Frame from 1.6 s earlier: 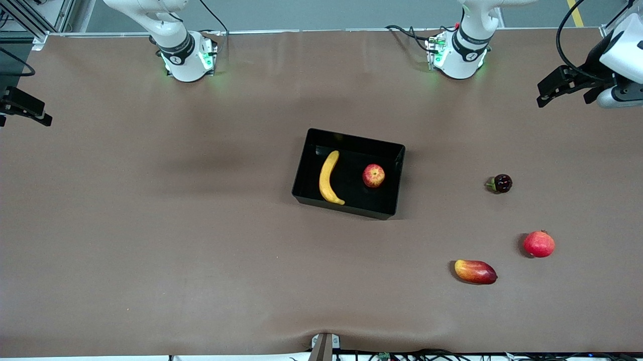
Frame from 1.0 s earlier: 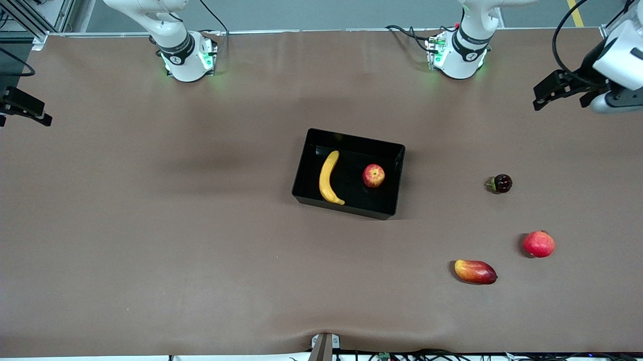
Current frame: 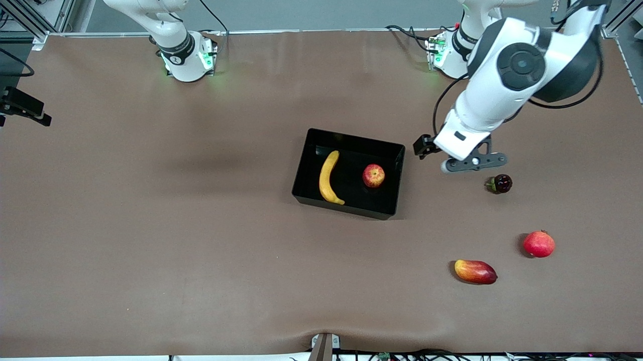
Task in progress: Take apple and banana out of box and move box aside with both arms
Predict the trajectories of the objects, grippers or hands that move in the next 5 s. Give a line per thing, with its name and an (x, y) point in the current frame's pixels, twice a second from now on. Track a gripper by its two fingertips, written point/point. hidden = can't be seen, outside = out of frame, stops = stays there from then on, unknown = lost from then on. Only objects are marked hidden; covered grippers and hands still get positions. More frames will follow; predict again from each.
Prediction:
red-yellow apple: (374, 175) (374, 175) (374, 175) (374, 175) (374, 175) hidden hidden (465, 196) (495, 212) (500, 224) (502, 225)
robot's left gripper: (422, 157)/(456, 153) (386, 163)/(416, 157) (363, 172)/(389, 162) (361, 177)/(385, 167) (364, 178)/(380, 170) (359, 178)/(376, 169) (378, 179)/(397, 167) (455, 198)/(476, 187) (487, 215)/(506, 205) (492, 227)/(510, 218) (493, 230)/(516, 219)

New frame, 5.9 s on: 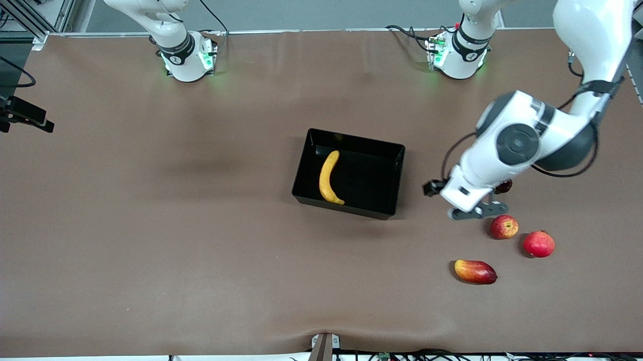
yellow banana: (329, 178) (329, 178) (329, 178) (329, 178) (329, 178) (333, 178) (338, 175) (354, 180) (419, 200) (461, 215) (466, 218)
robot's left gripper: (430, 194)/(462, 190) (360, 163)/(390, 160) (325, 164)/(352, 161) (315, 168)/(341, 166) (314, 168)/(337, 168) (320, 170)/(331, 170) (324, 166)/(334, 166) (331, 166)/(342, 165) (397, 177)/(411, 178) (454, 197)/(467, 199) (452, 197)/(463, 202)
robot's right gripper: (10, 128)/(51, 128) (10, 128)/(51, 128) (10, 128)/(51, 128) (10, 128)/(51, 128) (10, 128)/(51, 128) (10, 128)/(51, 128) (10, 128)/(51, 129) (38, 140)/(76, 138) (134, 140)/(169, 139) (234, 164)/(266, 167) (282, 170)/(309, 173)

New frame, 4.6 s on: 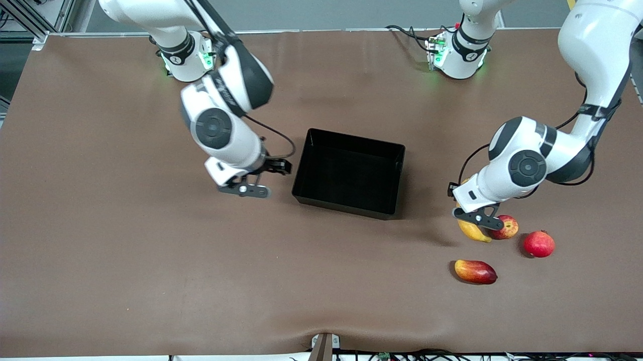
black box: (349, 173) (349, 172) (349, 171) (333, 172) (270, 180) (207, 187) (178, 190) (167, 192) (156, 193) stops
robot's left gripper: (456, 198)/(468, 202) (455, 199)/(465, 204) (456, 201)/(465, 206) (452, 201)/(471, 213) (468, 212)/(496, 225) (508, 207)/(543, 217) (565, 201)/(607, 207) (581, 172)/(630, 174) (594, 151)/(642, 148) (591, 142)/(642, 138) (582, 142)/(630, 137)
robot's right gripper: (252, 168)/(282, 172) (286, 169)/(312, 172) (296, 169)/(303, 170) (296, 170)/(298, 171) (242, 181)/(243, 182) (150, 195)/(152, 195) (103, 198)/(105, 198) (100, 196)/(102, 196) (99, 195)/(104, 195) (77, 208)/(103, 203) (30, 189)/(72, 175)

